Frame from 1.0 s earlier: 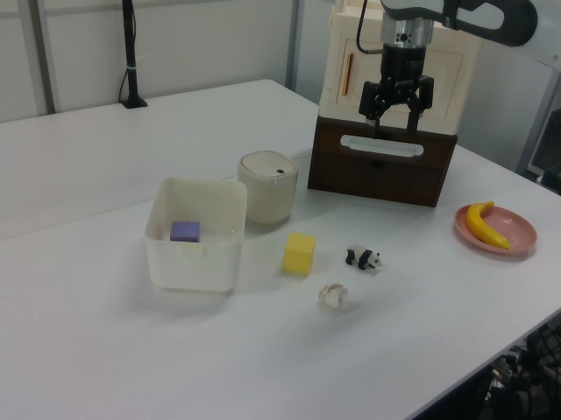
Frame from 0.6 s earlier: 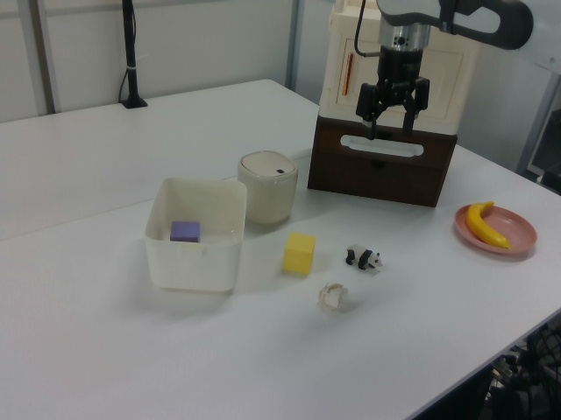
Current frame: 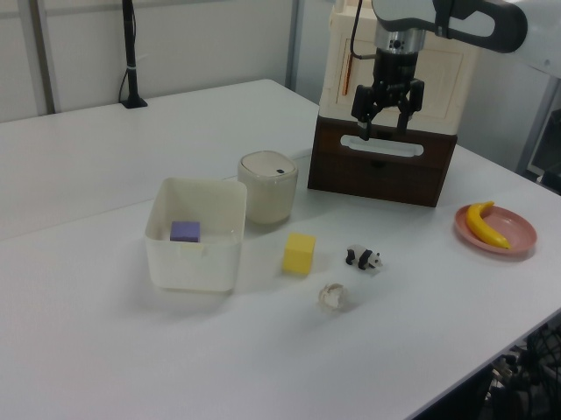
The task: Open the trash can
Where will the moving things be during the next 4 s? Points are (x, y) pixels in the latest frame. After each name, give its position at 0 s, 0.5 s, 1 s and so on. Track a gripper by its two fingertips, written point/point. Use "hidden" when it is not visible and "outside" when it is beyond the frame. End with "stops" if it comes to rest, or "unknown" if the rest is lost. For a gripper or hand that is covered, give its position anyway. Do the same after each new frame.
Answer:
cream trash can lid: (267, 164) (267, 164) (267, 164) (267, 164) (267, 164) (267, 164) (267, 164) (261, 146) (259, 137)
gripper: (400, 133)/(366, 139) (387, 138)/(358, 143) (381, 145)/(354, 151) (377, 150)/(351, 157) (331, 160)/(321, 163) (286, 151)/(285, 151) (272, 166)/(271, 166) (283, 151)/(283, 151) (347, 140)/(333, 145)

